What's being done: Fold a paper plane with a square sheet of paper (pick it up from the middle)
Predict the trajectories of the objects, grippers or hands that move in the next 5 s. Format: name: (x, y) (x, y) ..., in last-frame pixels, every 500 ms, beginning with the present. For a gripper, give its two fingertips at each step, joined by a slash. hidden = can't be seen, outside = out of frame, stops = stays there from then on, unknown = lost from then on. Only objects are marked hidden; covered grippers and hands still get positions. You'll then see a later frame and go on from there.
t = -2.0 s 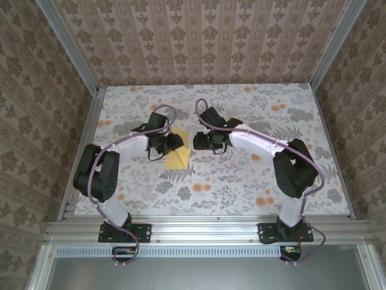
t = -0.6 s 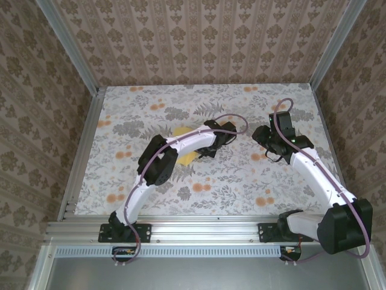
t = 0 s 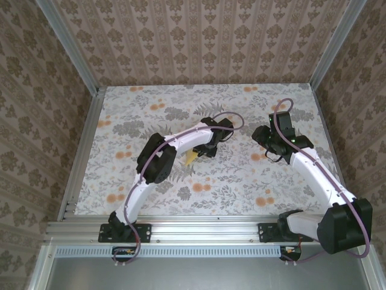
yellow sheet of paper: (192, 148) (195, 146) (197, 145) (199, 148) (201, 153) (202, 158) (201, 159) (200, 157) (199, 155) stops
robot's left gripper: (196, 151)/(204, 154) (206, 136)/(220, 137) (180, 151)/(190, 147) (181, 151)/(189, 147) (192, 150)/(197, 148) (195, 155)/(197, 154) (193, 156)/(195, 155) (193, 156)/(195, 155) (193, 156)/(195, 155) (189, 149)/(192, 149) (189, 151)/(191, 151)
robot's right gripper: (257, 135)/(264, 140) (243, 135)/(254, 143) (203, 152)/(214, 158) (200, 159)/(200, 159) (212, 169)/(212, 169) (211, 169)/(214, 170) (212, 170)/(216, 173) (212, 169)/(212, 169) (202, 162)/(202, 162) (202, 163)/(202, 163) (198, 158)/(198, 158)

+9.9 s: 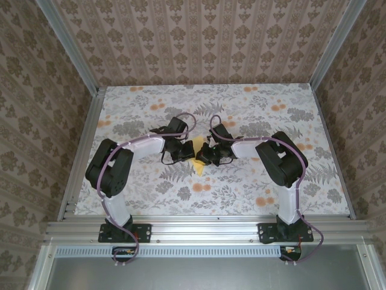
robot's right gripper: (197, 161)/(197, 161) (197, 161)/(197, 161) (197, 161)/(197, 161) (197, 161)/(197, 161) (197, 160)/(197, 160) (200, 168)/(201, 168) (200, 171)/(200, 171) (199, 175)/(199, 175) (198, 175)/(199, 176) (203, 153)/(203, 153) (201, 155)/(201, 155)

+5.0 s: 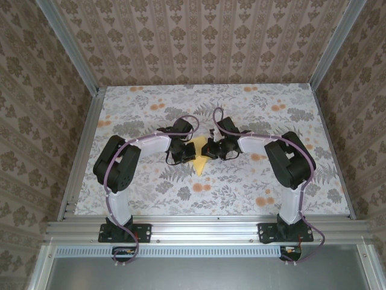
robot's left gripper: (191, 160)/(192, 160) (191, 161)/(191, 161) (194, 158)/(195, 157) (198, 168)/(199, 168) (198, 169)/(198, 169) (198, 170)/(198, 170) (198, 170)/(198, 170) (197, 170)/(197, 170) (197, 170)/(197, 170) (190, 173)/(190, 172) (186, 164)/(189, 163)
robot's right gripper: (201, 155)/(201, 155) (204, 156)/(204, 156) (204, 156)/(204, 156) (204, 156)/(204, 156) (204, 156)/(204, 156) (202, 166)/(202, 166) (201, 166)/(202, 166) (203, 155)/(204, 155) (204, 148)/(204, 148) (209, 141)/(210, 141) (203, 152)/(207, 153)

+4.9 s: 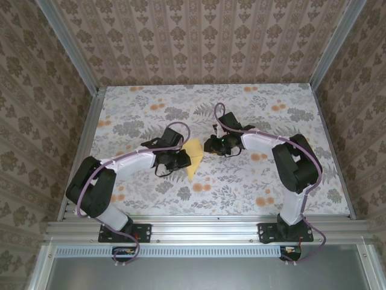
yellow sheet of paper: (192, 156) (192, 156) (192, 156) (192, 156) (195, 155) (206, 156) (214, 159) stops
robot's left gripper: (186, 165)/(188, 164) (186, 164)/(187, 164) (185, 166)/(186, 165) (185, 166)/(186, 165) (185, 165)/(187, 164) (186, 162)/(198, 160) (193, 164)/(204, 164) (200, 165)/(206, 167) (203, 166)/(208, 168) (206, 168)/(210, 170) (205, 168)/(209, 170)
robot's right gripper: (205, 151)/(209, 152) (199, 153)/(204, 155) (197, 156)/(202, 158) (194, 156)/(197, 158) (197, 158)/(197, 158) (211, 157)/(212, 157) (217, 161)/(217, 161) (220, 164)/(220, 164) (220, 162)/(220, 162) (218, 161)/(218, 161) (216, 159)/(217, 161)

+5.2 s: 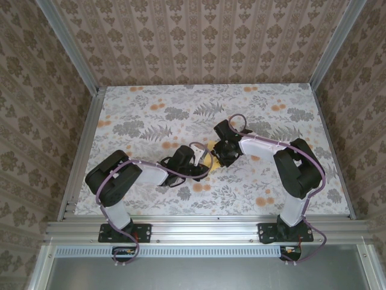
robot's left gripper: (206, 169)/(208, 170) (203, 167)/(205, 167) (202, 165)/(203, 165) (202, 165)/(203, 164) (202, 164)/(205, 163) (203, 163)/(206, 162) (203, 163)/(204, 163) (203, 162)/(205, 161) (196, 163)/(199, 161) (199, 158)/(201, 157) (201, 160)/(203, 160)
robot's right gripper: (214, 157)/(218, 162) (216, 149)/(222, 154) (211, 154)/(214, 157) (209, 154)/(215, 158) (209, 155)/(215, 158) stops

